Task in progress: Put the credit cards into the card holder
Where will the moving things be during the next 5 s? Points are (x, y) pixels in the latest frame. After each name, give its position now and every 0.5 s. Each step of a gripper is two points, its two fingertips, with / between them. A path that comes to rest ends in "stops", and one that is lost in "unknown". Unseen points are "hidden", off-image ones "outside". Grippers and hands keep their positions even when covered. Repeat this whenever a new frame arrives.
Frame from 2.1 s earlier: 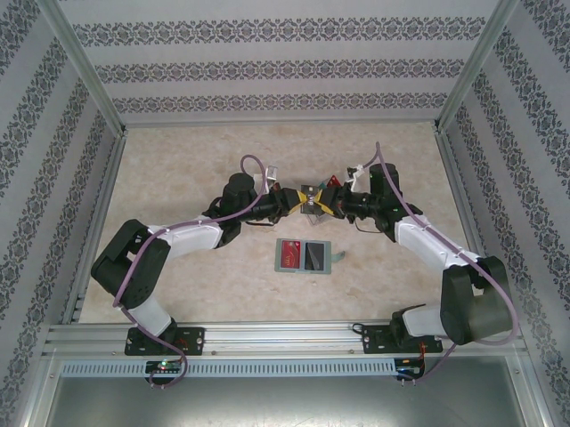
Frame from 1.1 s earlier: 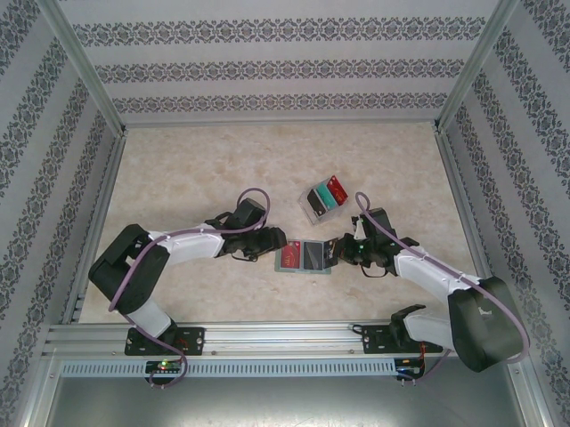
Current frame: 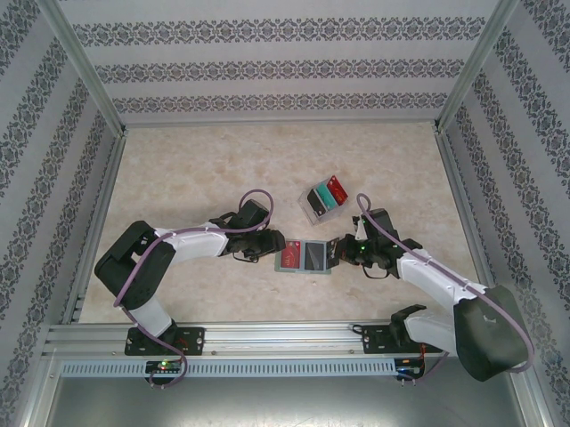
black credit card: (333, 253) (330, 250) (324, 242) (313, 242) (328, 246) (326, 247) (321, 244) (311, 244) (307, 244) (309, 248) (319, 249)
robot's right gripper: (336, 251)/(336, 251) (333, 249)/(333, 249) (327, 240)/(327, 241) (317, 240)/(317, 240) (329, 246)/(330, 246) (328, 248)/(328, 248) (323, 243)/(323, 243) (306, 244)/(306, 244) (313, 241)/(314, 241) (311, 246)/(311, 247) (325, 242)/(326, 242)

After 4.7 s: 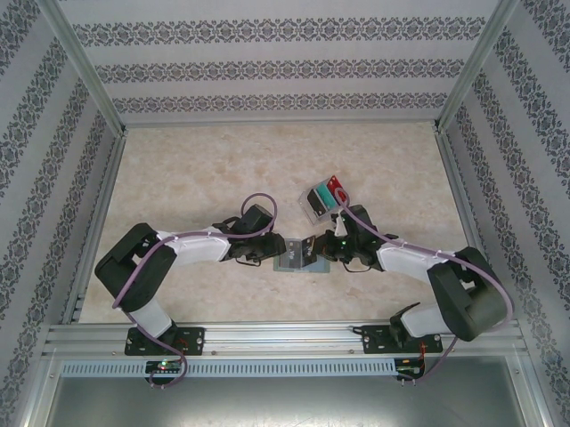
black credit card: (309, 251) (325, 247) (332, 253) (323, 239) (311, 223) (307, 225) (295, 237) (297, 252) stops
robot's left gripper: (271, 253)/(283, 250) (272, 253)/(283, 250) (273, 253)/(283, 250) (273, 239)/(288, 234) (300, 226)/(307, 220) (301, 219)/(301, 219) (289, 233)/(289, 232) (291, 249)/(291, 248) stops
robot's right gripper: (313, 248)/(313, 249) (328, 246)/(328, 246) (335, 252)/(336, 252) (326, 237)/(327, 237) (315, 221)/(315, 221) (314, 222)/(315, 222) (328, 246)/(336, 250) (333, 255)/(342, 258) stops

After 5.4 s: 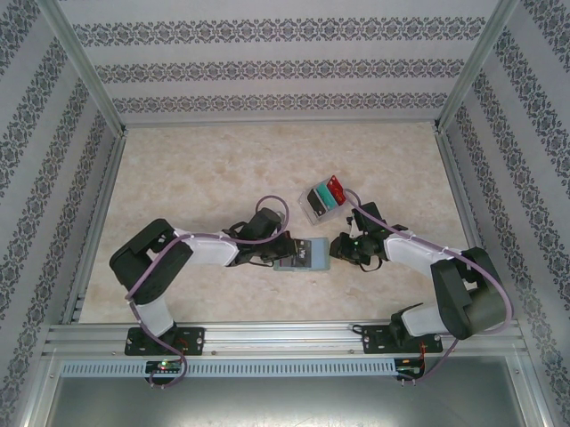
black credit card: (302, 254) (311, 254) (314, 254) (313, 254) (313, 253) (313, 252) (313, 252) hidden hidden hidden hidden
green card holder wallet: (302, 254) (302, 254) (302, 254) (302, 254) (302, 254) (303, 253) (312, 252) stops
robot's left gripper: (294, 250)/(294, 250) (302, 251)/(302, 250) (306, 250)/(316, 246) (276, 245)/(294, 239) (269, 253)/(287, 247) (277, 251)/(289, 247) (298, 241)/(307, 238) (317, 250)/(326, 246) (317, 250)/(326, 246) (315, 249)/(326, 246) (303, 243)/(315, 241)
robot's right gripper: (332, 254)/(339, 256) (331, 254)/(338, 256) (332, 254)/(339, 256) (333, 254)/(338, 256) (334, 255)/(338, 256) (332, 255)/(337, 256) (332, 255)/(337, 256) (343, 249)/(350, 251) (345, 255)/(348, 256) (344, 252)/(344, 252) (340, 248)/(340, 248)

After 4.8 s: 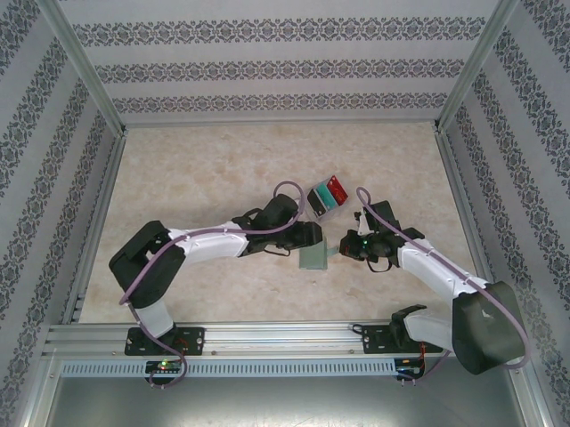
robot's left gripper: (307, 241)/(321, 238) (297, 254)/(309, 252) (301, 254)/(310, 252) (304, 253)/(310, 252) (305, 253)/(310, 252) (305, 253)/(310, 252) (305, 253)/(309, 252) (305, 253)/(309, 252) (304, 253)/(314, 251) (296, 253)/(307, 251) (295, 254)/(306, 253)
robot's right gripper: (341, 249)/(341, 249) (338, 248)/(338, 248) (330, 249)/(330, 249) (320, 253)/(320, 253) (318, 253)/(318, 253) (314, 254)/(314, 254) (314, 251)/(314, 251) (313, 252)/(313, 252) (324, 243)/(333, 245) (325, 248)/(337, 248) (336, 250)/(336, 250)

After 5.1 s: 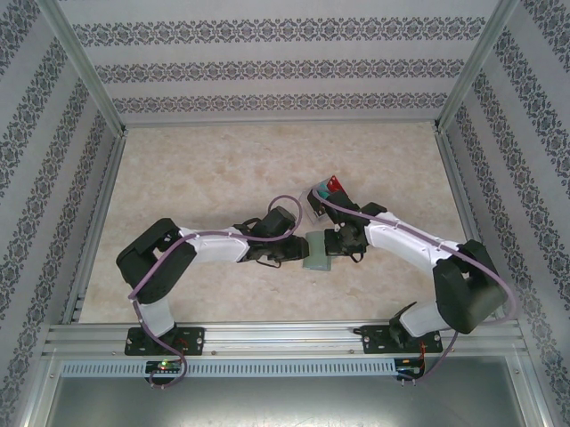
robot's left gripper: (295, 254)/(306, 252) (303, 253)/(310, 253) (305, 253)/(310, 252) stops
robot's right gripper: (337, 250)/(337, 250) (332, 246)/(332, 246) (325, 248)/(325, 248) (321, 251)/(321, 251) (320, 251)/(320, 251) (317, 251)/(317, 251) (317, 251)/(317, 251) (324, 247)/(324, 247) (321, 249)/(321, 249) stops

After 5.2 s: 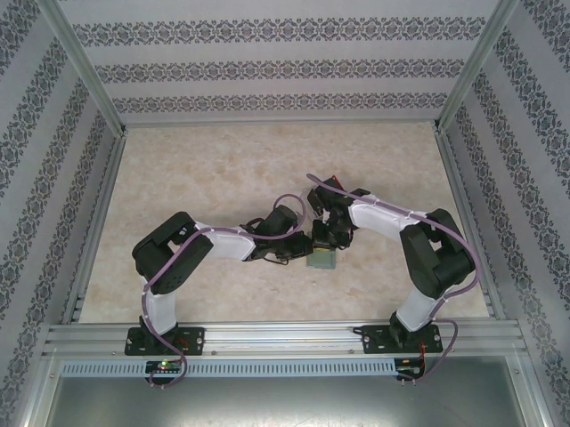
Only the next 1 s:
robot's left gripper: (309, 252)/(312, 251) (286, 241)/(303, 239) (166, 204)/(199, 195)
robot's right gripper: (318, 249)/(319, 249) (359, 202)/(391, 208) (382, 201)/(414, 207)

